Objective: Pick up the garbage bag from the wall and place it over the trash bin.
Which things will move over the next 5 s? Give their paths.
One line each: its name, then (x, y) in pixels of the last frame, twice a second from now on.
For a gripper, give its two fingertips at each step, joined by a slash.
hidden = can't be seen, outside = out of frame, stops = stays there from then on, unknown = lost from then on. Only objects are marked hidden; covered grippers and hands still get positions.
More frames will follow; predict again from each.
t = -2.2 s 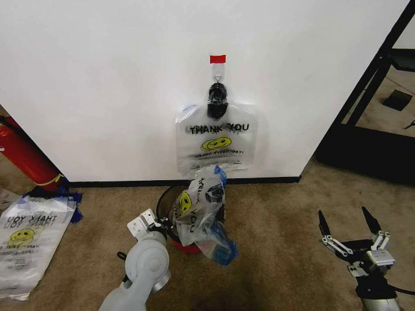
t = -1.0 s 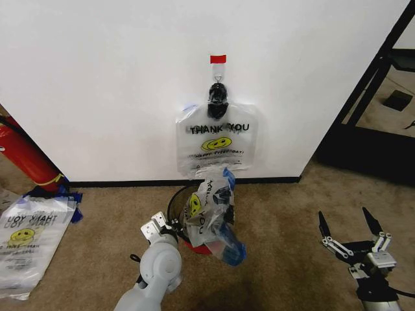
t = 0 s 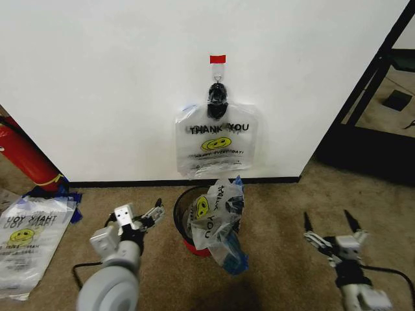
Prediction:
translucent smiley plastic bag with blue handles: (219, 224) (219, 224) (219, 224) (218, 224) (218, 224) (217, 224) (215, 223) (218, 219) (219, 213) (213, 211) (230, 208)
red trash bin with black rim: (204, 220) (204, 220) (204, 220) (204, 220) (204, 220) (204, 220) (203, 226) (206, 224) (206, 217) (199, 215) (220, 212)
robot's left gripper: (133, 209)/(159, 200) (135, 206)/(164, 204) (131, 201)/(161, 201) (134, 202)/(164, 201) (135, 204)/(164, 203) (136, 205)/(165, 203) (134, 205)/(164, 203) (134, 203)/(163, 201) (155, 188)/(183, 195) (189, 178)/(217, 188) (228, 171)/(256, 184)
robot's right gripper: (341, 211)/(307, 214) (288, 205)/(262, 209) (254, 204)/(231, 209) (248, 208)/(224, 211) (244, 214)/(220, 216) (239, 217)/(223, 217) (230, 219)/(228, 219) (233, 218)/(232, 218) (234, 209)/(234, 209) (221, 206)/(221, 206) (248, 206)/(248, 206)

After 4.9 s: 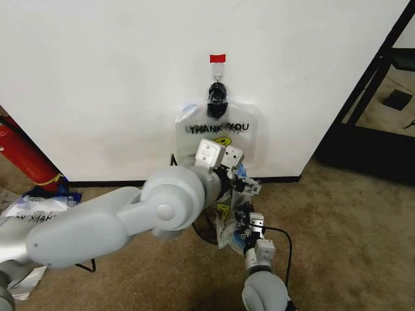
translucent smiley plastic bag with blue handles: (228, 209) (237, 207) (239, 206) (239, 206) (236, 203) (234, 199) (232, 197) (232, 195) stops
red trash bin with black rim: (219, 213) (225, 209) (227, 207) (227, 207) (225, 207) (224, 207) (225, 208) (228, 204) (231, 198) (234, 194) (234, 193)
robot's left gripper: (230, 166)/(259, 180) (245, 179)/(274, 190) (240, 183)/(262, 191) (244, 184)/(251, 187) (228, 174)/(228, 174) (207, 170)/(207, 170) (193, 173)/(193, 173) (186, 179)/(189, 180) (184, 180)/(202, 187) (204, 200)/(232, 206) (215, 209)/(241, 210)
robot's right gripper: (246, 207)/(246, 206) (253, 205)/(252, 204) (254, 202)/(254, 202) (254, 202)/(254, 202) (252, 201)/(252, 201) (252, 200)/(252, 200) (257, 201)/(256, 201) (258, 199)/(258, 199) (262, 197)/(262, 197) (265, 193)/(265, 193) (265, 193)/(265, 193)

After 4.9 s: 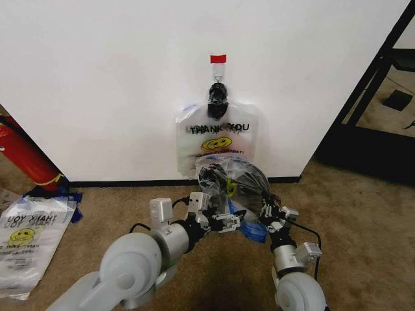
translucent smiley plastic bag with blue handles: (233, 193) (234, 192) (235, 193) (238, 193) (243, 191) (244, 196) (245, 198) stops
red trash bin with black rim: (234, 194) (235, 192) (236, 192) (238, 192) (243, 188) (243, 188) (245, 190) (248, 193) stops
robot's left gripper: (216, 208)/(243, 210) (218, 211)/(242, 212) (230, 213)/(241, 213) (235, 212)/(235, 212) (227, 218)/(227, 218) (218, 234)/(218, 234) (209, 226)/(209, 226) (205, 227)/(212, 227) (192, 201)/(215, 205) (211, 187)/(236, 197) (220, 194)/(233, 200)
robot's right gripper: (265, 193)/(265, 193) (266, 193)/(266, 193) (266, 194)/(266, 194) (268, 194)/(268, 194) (272, 192)/(272, 192) (271, 193)/(271, 193) (274, 199)/(274, 199) stops

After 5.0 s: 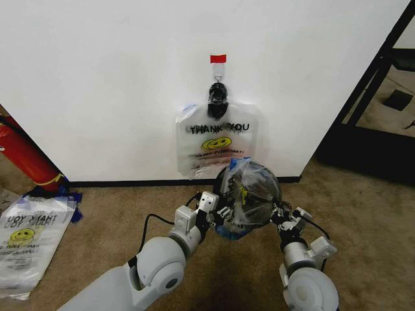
translucent smiley plastic bag with blue handles: (248, 198) (248, 198) (246, 198) (238, 202) (230, 205) (231, 209) (233, 205) (230, 209) (227, 212) stops
red trash bin with black rim: (247, 194) (247, 195) (246, 197) (239, 203) (231, 209) (231, 213) (233, 209) (230, 213) (227, 215) stops
robot's left gripper: (220, 194)/(233, 200) (224, 197)/(224, 197) (217, 185)/(217, 185) (197, 182)/(197, 182) (192, 184)/(192, 184) (192, 190)/(195, 191) (173, 180)/(187, 186) (211, 169)/(234, 177) (218, 161)/(237, 163) (227, 162)/(233, 163) (227, 163)/(227, 163)
robot's right gripper: (275, 200)/(275, 199) (275, 201)/(275, 201) (274, 202)/(274, 202) (268, 204)/(268, 204) (261, 211)/(261, 211) (261, 214)/(261, 214) (262, 211)/(261, 211) (258, 212)/(258, 212) (255, 212)/(255, 212) stops

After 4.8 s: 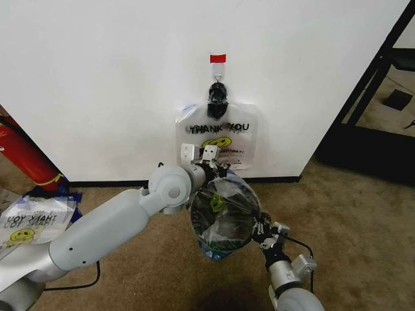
translucent smiley plastic bag with blue handles: (225, 213) (222, 214) (218, 221) (219, 224) (226, 219) (234, 214) (238, 213) stops
red trash bin with black rim: (225, 215) (222, 218) (218, 224) (218, 226) (226, 220) (233, 213) (237, 213) (239, 213) (239, 215) stops
robot's left gripper: (229, 165)/(229, 165) (228, 159)/(228, 159) (231, 175)/(231, 175) (234, 176)/(237, 177) (237, 150)/(252, 156) (200, 171)/(223, 174) (202, 201)/(211, 203) (219, 213)/(219, 213) (226, 222)/(226, 222) (225, 218)/(225, 218) (225, 209)/(225, 209)
robot's right gripper: (255, 212)/(254, 212) (253, 215)/(252, 215) (249, 219)/(249, 219) (248, 219)/(247, 219) (249, 218)/(249, 218) (261, 212)/(261, 212) (267, 210)/(267, 210) stops

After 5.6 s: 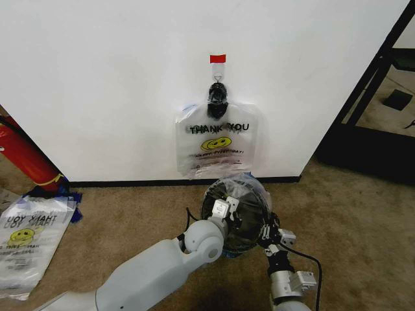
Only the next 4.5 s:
robot's left gripper: (238, 211)/(238, 211) (241, 210)/(241, 210) (239, 210)/(240, 210) (236, 209)/(236, 209) (232, 205)/(232, 205) (230, 203)/(231, 203) (226, 201)/(227, 201) (230, 203)/(230, 203) (229, 214)/(229, 214) (234, 221)/(234, 221)

